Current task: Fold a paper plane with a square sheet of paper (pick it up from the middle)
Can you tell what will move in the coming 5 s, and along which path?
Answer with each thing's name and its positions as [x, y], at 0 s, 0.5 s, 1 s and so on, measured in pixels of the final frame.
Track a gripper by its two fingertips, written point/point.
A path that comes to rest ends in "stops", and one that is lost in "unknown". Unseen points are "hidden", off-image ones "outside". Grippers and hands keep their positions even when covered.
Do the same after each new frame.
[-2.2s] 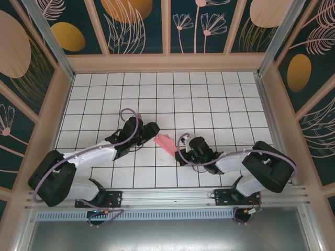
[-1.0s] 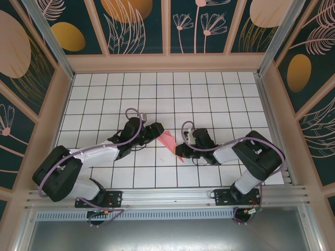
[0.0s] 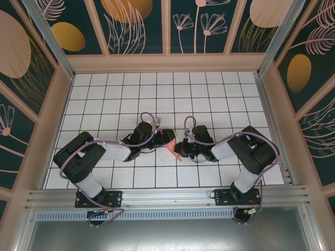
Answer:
robot's left gripper: [171, 138]/[176, 135] [172, 139]/[177, 135] [170, 142]/[175, 138] [169, 142]/[175, 139] [168, 132]/[173, 128] [169, 139]/[175, 135] [167, 141]/[173, 137] stops
robot's right gripper: [173, 150]/[173, 150] [172, 150]/[173, 150] [172, 150]/[172, 150] [172, 150]/[173, 150] [171, 151]/[171, 151] [171, 150]/[171, 151] [170, 150]/[171, 151] [171, 150]/[174, 151] [175, 154]/[175, 155] [175, 155]/[177, 155] [177, 157]/[177, 157]

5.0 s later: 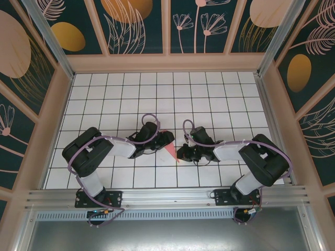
robot's right gripper: [177, 157]/[177, 157] [178, 159]/[179, 159] [179, 160]/[179, 160] [176, 149]/[176, 149] [171, 151]/[171, 151] [172, 157]/[173, 157] [175, 160]/[175, 161] [178, 158]/[178, 159] [172, 152]/[172, 152] [173, 154]/[173, 154] [173, 154]/[173, 154]

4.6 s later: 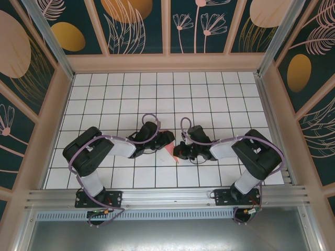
robot's left gripper: [168, 141]/[174, 138] [168, 141]/[174, 138] [168, 141]/[174, 138] [168, 141]/[174, 137] [171, 133]/[177, 129] [167, 136]/[173, 133] [162, 136]/[169, 132] [158, 133]/[164, 130] [148, 130]/[155, 126] [164, 131]/[168, 129] [163, 137]/[167, 135]

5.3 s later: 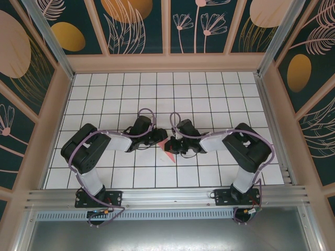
robot's right gripper: [164, 149]/[164, 149] [168, 154]/[168, 154] [172, 164]/[172, 164] [165, 151]/[165, 151] [169, 158]/[169, 158] [168, 152]/[169, 152] [164, 149]/[164, 149] stops

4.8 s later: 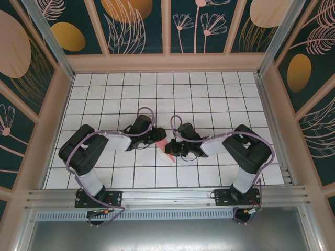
robot's left gripper: [160, 136]/[165, 134] [158, 134]/[163, 131] [154, 132]/[160, 130] [153, 129]/[159, 127] [153, 132]/[158, 130] [152, 130]/[157, 128] [161, 133]/[165, 132] [159, 135]/[164, 133] [154, 132]/[159, 130] [157, 127]/[162, 125] [163, 136]/[167, 134]

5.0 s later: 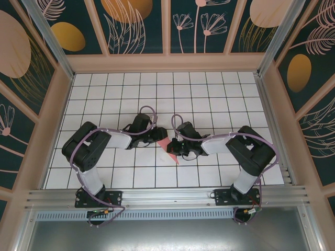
robot's right gripper: [167, 151]/[167, 151] [169, 153]/[169, 153] [173, 160]/[173, 160] [168, 149]/[168, 149] [171, 156]/[172, 156] [177, 163]/[178, 163] [169, 149]/[169, 149] [169, 154]/[169, 154] [176, 161]/[176, 161] [167, 151]/[167, 151] [169, 154]/[169, 154]

